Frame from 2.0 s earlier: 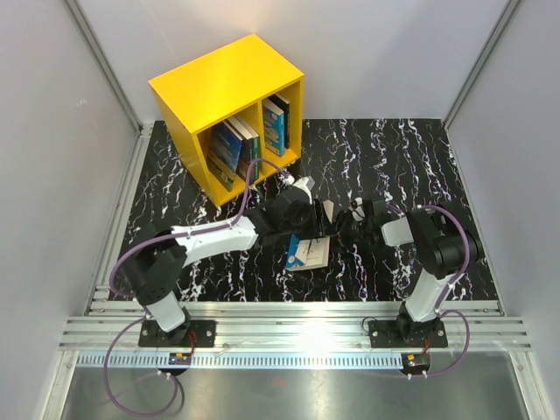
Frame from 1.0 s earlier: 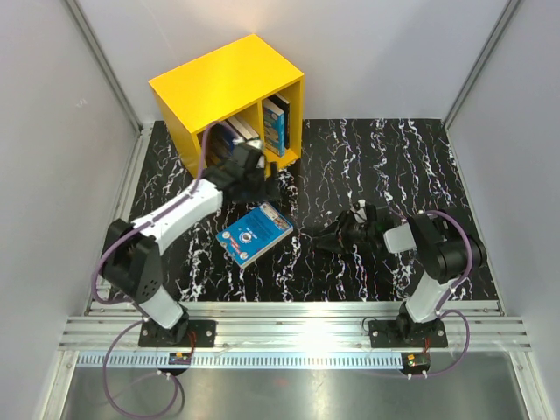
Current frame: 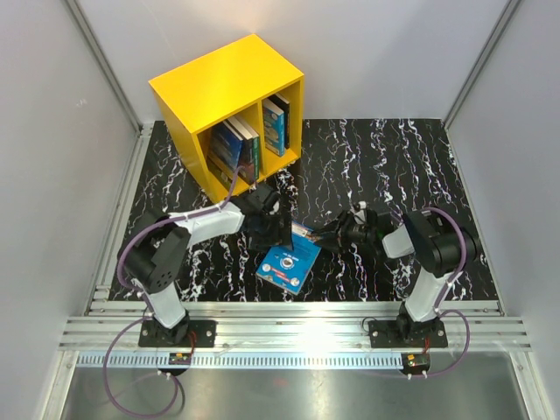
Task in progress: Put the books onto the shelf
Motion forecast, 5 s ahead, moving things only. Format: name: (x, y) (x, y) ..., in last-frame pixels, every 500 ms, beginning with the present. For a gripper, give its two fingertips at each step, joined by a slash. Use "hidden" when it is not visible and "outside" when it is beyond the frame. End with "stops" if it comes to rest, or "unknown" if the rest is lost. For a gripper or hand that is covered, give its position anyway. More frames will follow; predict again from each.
blue paperback book with yellow spine: (291, 256) (296, 257) (302, 258) (305, 258) (303, 256) (300, 254) (302, 257) (304, 260) (307, 245) (310, 241) (310, 252)
robot's left gripper: (270, 251)/(292, 249) (279, 255)/(302, 251) (282, 256)/(304, 252) (283, 256)/(304, 253) (279, 260)/(302, 256) (280, 260)/(302, 256) (282, 260)/(304, 256) (284, 259)/(306, 255) (274, 246)/(293, 235) (298, 233)/(301, 214) (299, 235)/(302, 216)
robot's right gripper: (312, 233)/(315, 242) (318, 238)/(322, 247) (328, 255)/(336, 262) (325, 247)/(332, 254) (316, 240)/(323, 247) (311, 240)/(318, 248) (313, 251)/(320, 257) (318, 255)/(319, 256) (317, 237)/(318, 238) (317, 227)/(318, 228) (316, 241)/(318, 243)

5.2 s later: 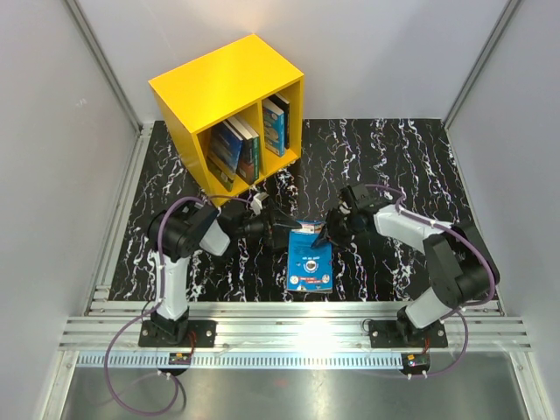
blue paperback book with yellow spine: (310, 256) (315, 256) (316, 253) (308, 227) (291, 174) (281, 137) (280, 137) (277, 136) (273, 133) (271, 130) (267, 131)
robot's left gripper: (299, 241)/(302, 226) (306, 238)/(309, 228) (311, 247)/(313, 244) (305, 220)/(309, 220) (291, 158)/(297, 158) (281, 149)/(286, 149) (281, 155)/(286, 154) (280, 148)/(285, 147) (267, 136)/(272, 134) (259, 129)/(273, 122) (258, 134)/(281, 124)
robot's right gripper: (313, 247)/(320, 251) (315, 243)/(323, 247) (315, 244)/(323, 248) (328, 213)/(356, 223) (356, 229)/(385, 242) (356, 238)/(386, 249) (355, 244)/(385, 255) (355, 246)/(385, 256) (351, 249)/(381, 259) (343, 247)/(371, 258) (339, 243)/(366, 255)

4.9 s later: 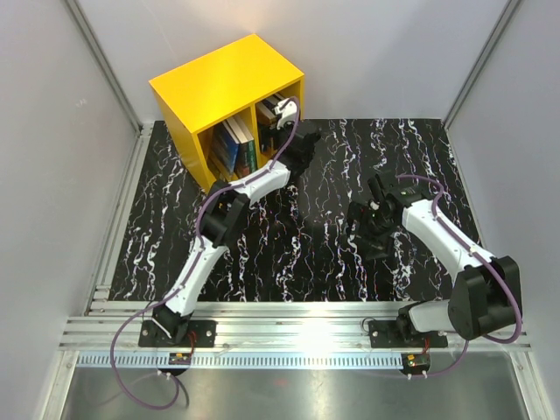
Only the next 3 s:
robot's left gripper: (256, 134)/(279, 123) (301, 131)/(331, 125) (275, 166)/(308, 163) (195, 208)/(229, 203) (172, 222)/(206, 216) (163, 226)/(197, 220) (160, 228)/(194, 222)
robot's right gripper: (339, 244)/(366, 256) (336, 230)/(363, 242) (332, 205)/(358, 216) (341, 184)/(361, 193) (353, 208)/(372, 217) (354, 209)/(377, 218) (355, 216)/(379, 225)

